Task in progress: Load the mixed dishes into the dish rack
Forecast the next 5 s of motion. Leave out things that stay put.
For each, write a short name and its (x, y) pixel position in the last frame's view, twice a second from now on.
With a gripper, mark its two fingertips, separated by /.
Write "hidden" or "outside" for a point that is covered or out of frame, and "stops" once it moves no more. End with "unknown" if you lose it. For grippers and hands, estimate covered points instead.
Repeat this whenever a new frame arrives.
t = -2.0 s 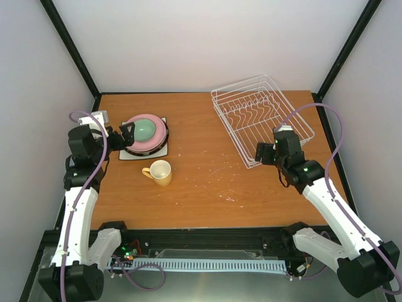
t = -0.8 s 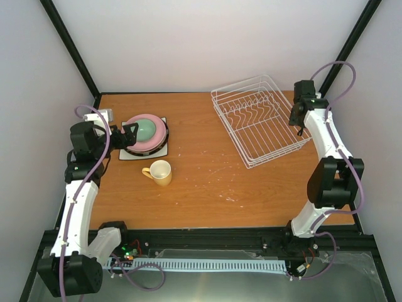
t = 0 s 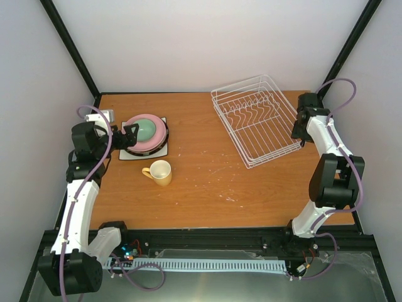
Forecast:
white wire dish rack: (261, 121) (253, 138) (244, 155) (245, 157) (248, 153) (254, 156) (249, 145) (247, 143) stops
robot's left gripper: (117, 127)/(137, 125) (117, 128)/(138, 127) (117, 127)/(138, 127) (119, 128)/(139, 128) (124, 129)/(142, 130) (127, 129)/(145, 130) (130, 129)/(148, 132) (131, 129)/(149, 132) (129, 129)/(148, 132) (125, 130)/(145, 132) (124, 131)/(144, 133)
robot's right gripper: (301, 137)/(316, 140) (304, 143)/(305, 143) (300, 157)/(301, 157) (301, 153)/(301, 153) (304, 165)/(304, 165) (307, 183)/(307, 183) (290, 174)/(290, 174) (280, 167)/(282, 176) (275, 146)/(284, 159) (281, 129)/(295, 133) (278, 131)/(292, 132)

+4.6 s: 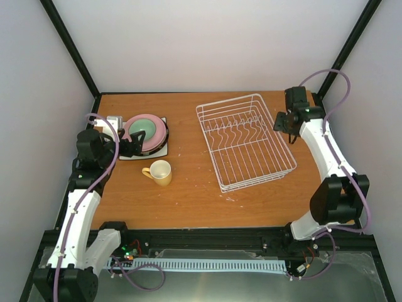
robot's left gripper: (125, 130)/(145, 133) (124, 131)/(144, 132) (122, 131)/(143, 133) (122, 131)/(143, 133) (123, 132)/(144, 134) (122, 133)/(142, 134) (119, 136)/(135, 133) (114, 127)/(130, 124) (121, 135)/(134, 133) (123, 132)/(135, 130) (133, 133)/(134, 133)
robot's right gripper: (279, 126)/(294, 129) (276, 132)/(289, 133) (273, 139)/(285, 140) (281, 146)/(282, 146) (283, 148)/(283, 148) (281, 150)/(293, 150) (292, 120)/(301, 121) (252, 126)/(257, 125) (247, 124)/(252, 124) stops

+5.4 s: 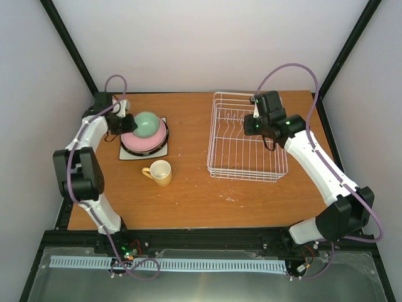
pale green bowl: (146, 125) (185, 133) (197, 133) (204, 130) (209, 130) (210, 129) (210, 126) (209, 125) (210, 125) (215, 125) (222, 125)
robot's left gripper: (135, 127)/(137, 126) (179, 122)/(179, 123) (196, 127)/(196, 127) (207, 125)/(207, 125) (211, 125)/(210, 125) (212, 124)/(212, 124) (212, 122)/(212, 123) (213, 121)/(213, 121) (217, 122)/(215, 123) stops
robot's right gripper: (247, 123)/(252, 123) (227, 130)/(233, 129) (226, 138)/(225, 134) (224, 139)/(222, 137) (224, 136)/(222, 134) (220, 135)/(218, 134) (220, 133)/(218, 133) (220, 130)/(218, 131) (220, 131)/(219, 131) (226, 129)/(226, 130) (232, 130)/(232, 130)

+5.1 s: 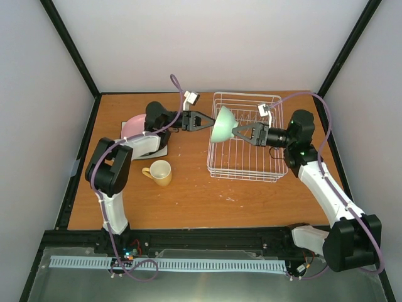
pale green bowl: (224, 125) (237, 132) (256, 136) (263, 143) (261, 153) (260, 158) (261, 159) (261, 159) (261, 161) (261, 162) (261, 164)
robot's left gripper: (216, 122)/(213, 122) (197, 103)/(199, 104) (167, 98)/(179, 100) (145, 106)/(160, 108) (138, 115)/(154, 117) (137, 129)/(155, 135) (140, 140)/(160, 150) (140, 150)/(159, 160) (138, 155)/(153, 166) (147, 161)/(156, 168) (155, 160)/(160, 164)
robot's right gripper: (233, 130)/(234, 131) (245, 132)/(251, 134) (262, 139)/(273, 141) (262, 145)/(276, 145) (258, 153)/(271, 153) (257, 155)/(269, 155) (257, 153)/(271, 153) (256, 148)/(274, 148) (259, 129)/(279, 129) stops

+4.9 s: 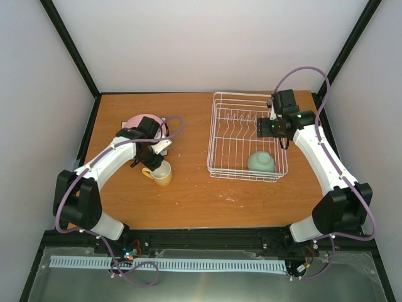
yellow mug: (160, 172) (165, 170) (175, 138) (194, 116) (189, 104) (186, 103) (185, 104) (182, 104) (180, 105) (180, 106) (187, 106)
robot's left gripper: (152, 160)/(159, 166) (161, 160)/(161, 161) (166, 131)/(167, 131) (182, 110)/(183, 110) (180, 105)/(180, 105) (177, 102)/(176, 102) (177, 106)/(177, 106) (176, 108)/(175, 108) (175, 108)/(175, 108) (173, 107)/(172, 106) (172, 107)/(168, 104)
robot's right gripper: (259, 130)/(278, 130) (259, 130)/(278, 129) (258, 125)/(277, 125) (241, 134)/(252, 132) (221, 132)/(228, 126) (201, 134)/(205, 126) (197, 129)/(201, 120) (193, 124)/(197, 116) (187, 122)/(189, 116) (180, 121)/(181, 119) (182, 124)/(183, 123)

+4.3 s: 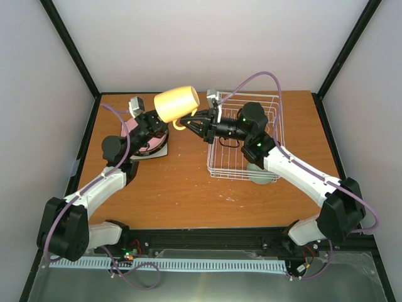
yellow mug: (177, 106) (184, 106) (191, 106) (198, 106) (224, 124) (228, 147) (228, 155) (229, 154) (230, 155) stops
robot's left gripper: (173, 107)/(173, 107) (174, 108)/(171, 106) (162, 96)/(163, 92) (119, 97)/(132, 92) (103, 109)/(120, 104) (105, 114)/(122, 109) (108, 120)/(123, 116) (110, 125)/(123, 121) (105, 135)/(116, 129) (115, 142)/(121, 138) (120, 145)/(123, 142)
robot's right gripper: (181, 121)/(181, 119) (181, 122)/(181, 121) (186, 117)/(187, 115) (202, 119)/(203, 117) (228, 137)/(231, 136) (232, 157)/(234, 156) (232, 162)/(234, 162) (232, 162)/(234, 161) (232, 162)/(240, 159) (236, 154)/(248, 150) (244, 140)/(259, 135)

